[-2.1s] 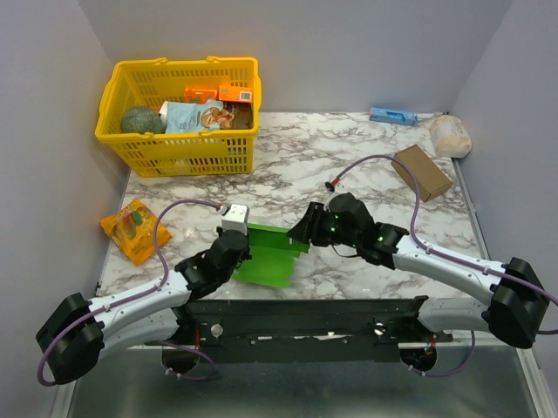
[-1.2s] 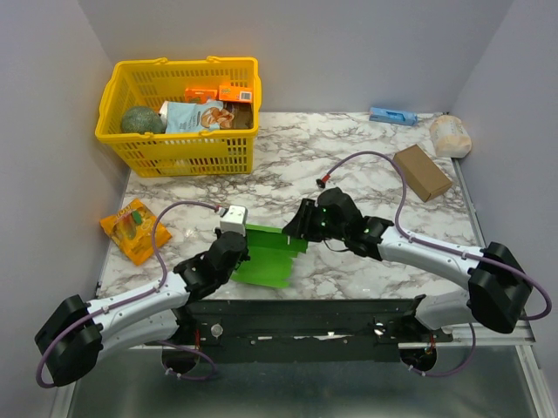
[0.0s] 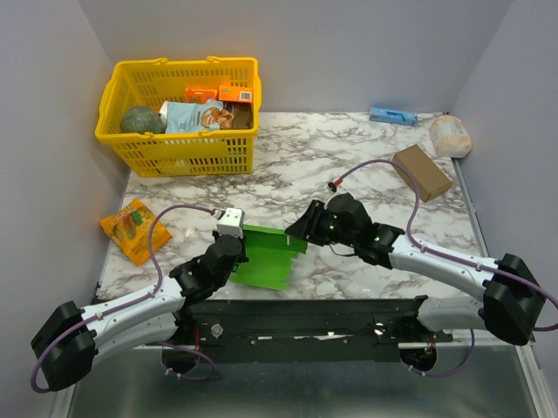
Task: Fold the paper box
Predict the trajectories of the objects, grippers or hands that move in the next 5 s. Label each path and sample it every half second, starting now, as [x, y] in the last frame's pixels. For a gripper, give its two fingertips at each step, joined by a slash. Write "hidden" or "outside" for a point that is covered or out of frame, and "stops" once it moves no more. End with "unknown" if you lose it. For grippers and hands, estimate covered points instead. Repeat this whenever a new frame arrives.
robot's right gripper: [287, 230]/[295, 233] [286, 234]/[295, 237] [281, 229]/[290, 233] [276, 225]/[285, 231] [273, 224]/[280, 228] [271, 221]/[275, 225] [268, 217]/[271, 220] [266, 215]/[267, 217] [267, 214]/[270, 217] [277, 230]/[287, 234] [287, 254]/[297, 256]

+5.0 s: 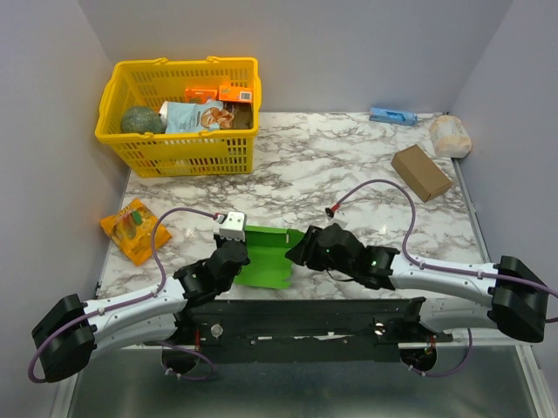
robot's right gripper: [287, 254]/[297, 256] [285, 245]/[296, 248] [285, 244]/[297, 248] [285, 245]/[298, 249] [288, 247]/[296, 249] [283, 242]/[289, 244] [279, 246]/[285, 247] [276, 247]/[282, 248] [281, 251]/[293, 254] [296, 256]/[299, 257] [294, 255]/[295, 255]

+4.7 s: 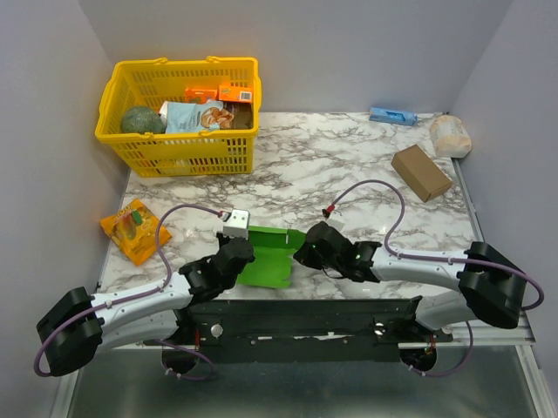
robot's right gripper: [295, 255]/[297, 256] [295, 255]/[296, 255] [298, 258]/[299, 259] [300, 259]/[301, 260] [292, 250]/[293, 250] [290, 248]/[291, 248] [286, 246]/[287, 246] [279, 247]/[280, 247] [273, 253]/[273, 253] [276, 253]/[281, 254] [301, 230]/[313, 234]

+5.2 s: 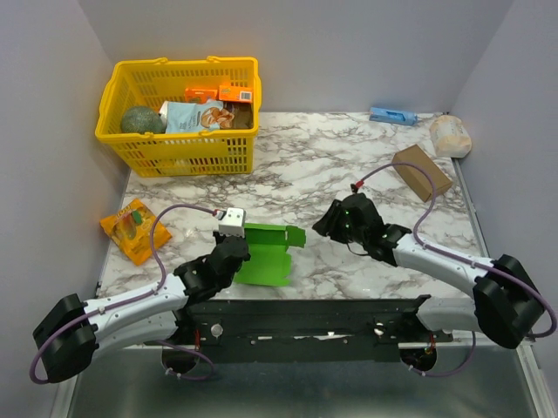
robot's right gripper: [314, 227]/[324, 230] [288, 244]/[297, 245] [280, 249]/[292, 253] [281, 231]/[294, 242] [276, 230]/[289, 242] [289, 236]/[304, 247] [312, 243]/[326, 243] [292, 242]/[304, 235] [276, 243]/[286, 234] [269, 240]/[280, 233] [269, 229]/[277, 225]

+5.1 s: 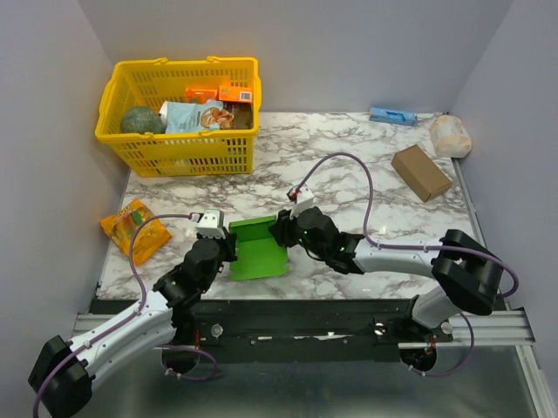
green paper box: [258, 248] [262, 249] [266, 248] [272, 247] [282, 245] [284, 246] [283, 250] [284, 253] stops
robot's left gripper: [235, 233]/[235, 233] [236, 234]/[236, 234] [240, 234]/[240, 234] [246, 231]/[246, 231] [257, 227]/[257, 227] [259, 226]/[259, 226] [258, 231]/[258, 231] [264, 235]/[264, 235] [266, 238]/[266, 238] [262, 238]/[268, 238] [259, 239]/[266, 240]
robot's right gripper: [270, 227]/[278, 224] [276, 225]/[282, 223] [283, 226]/[287, 225] [292, 225]/[294, 225] [305, 224]/[306, 224] [305, 227]/[318, 227] [299, 246]/[318, 242] [301, 250]/[316, 250] [306, 249]/[315, 249] [307, 246]/[309, 246] [307, 245]/[308, 245]

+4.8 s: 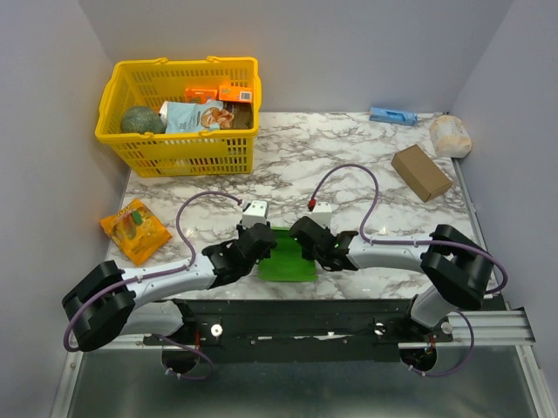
green paper box: [287, 253] [287, 252] [290, 250] [298, 244] [301, 242] [305, 240] [307, 239] [308, 239] [305, 244] [301, 249] [303, 251]
robot's left gripper: [259, 237]/[268, 238] [262, 239]/[267, 239] [267, 236]/[267, 236] [277, 226]/[277, 226] [279, 228]/[279, 228] [280, 227]/[280, 227] [282, 224]/[282, 224] [285, 224]/[285, 224] [273, 226]/[286, 228] [272, 234]/[300, 244] [259, 220]/[286, 228]
robot's right gripper: [307, 245]/[308, 245] [307, 245]/[308, 245] [310, 244]/[310, 244] [320, 238]/[321, 238] [322, 239]/[322, 239] [323, 240]/[323, 240] [324, 238]/[325, 238] [326, 240]/[326, 240] [325, 243]/[326, 243] [317, 244]/[318, 244] [318, 246]/[318, 246]

